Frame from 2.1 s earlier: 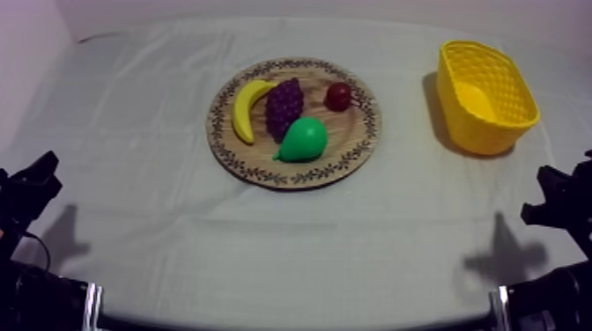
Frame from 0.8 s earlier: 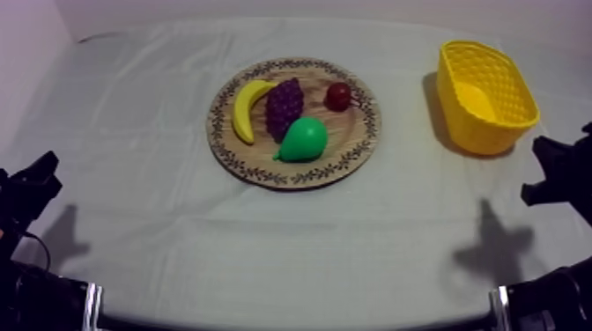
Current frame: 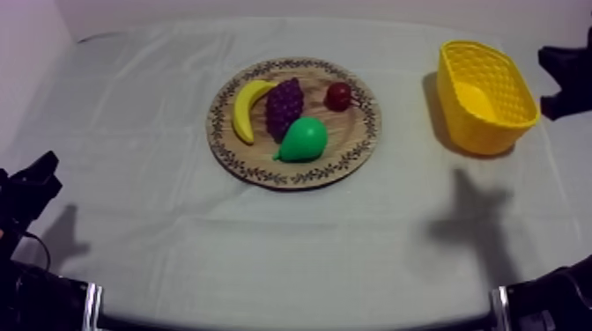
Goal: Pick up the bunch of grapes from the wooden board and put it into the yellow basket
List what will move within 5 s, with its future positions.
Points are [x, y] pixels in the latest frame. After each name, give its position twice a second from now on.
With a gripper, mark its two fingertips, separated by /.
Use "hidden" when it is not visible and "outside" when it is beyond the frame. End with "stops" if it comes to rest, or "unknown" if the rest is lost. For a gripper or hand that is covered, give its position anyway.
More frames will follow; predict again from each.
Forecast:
robot's right gripper: [545, 59]/[545, 59] outside outside outside outside outside outside [284, 13]/[285, 13] [285, 18]/[286, 18] [250, 45]/[320, 34] [251, 57]/[320, 44]

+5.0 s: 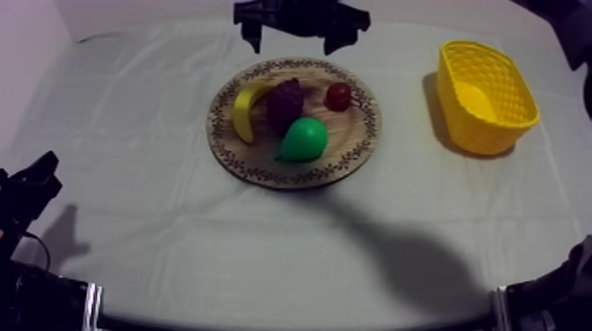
purple bunch of grapes: [284, 109] [284, 109] [284, 109] [284, 109] [284, 109] [284, 109] [286, 108] [290, 104] [317, 95] [391, 78] [475, 55]
robot's right gripper: [251, 57]/[320, 44] [260, 95]/[322, 80] [257, 118]/[312, 103] [254, 113]/[308, 100] [251, 114]/[304, 100] [255, 112]/[306, 99] [264, 110]/[300, 100] [267, 107]/[303, 97] [281, 101]/[317, 86] [358, 70]/[394, 54] [456, 38]/[492, 27]

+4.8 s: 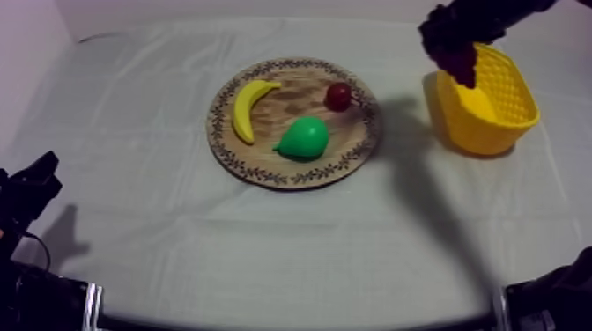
purple bunch of grapes: [455, 60] [505, 46] [513, 32] [506, 45] [489, 78] [485, 90] [483, 103] [490, 106] stops
robot's right gripper: [421, 51]/[457, 38] [478, 28]/[513, 22] [490, 15]/[524, 15] [484, 33]/[515, 34] [466, 71]/[497, 69] [460, 93]/[490, 91] [457, 91]/[498, 89] [460, 84]/[507, 84] [498, 76]/[533, 77] [533, 90]/[544, 90] [541, 138]/[542, 138]

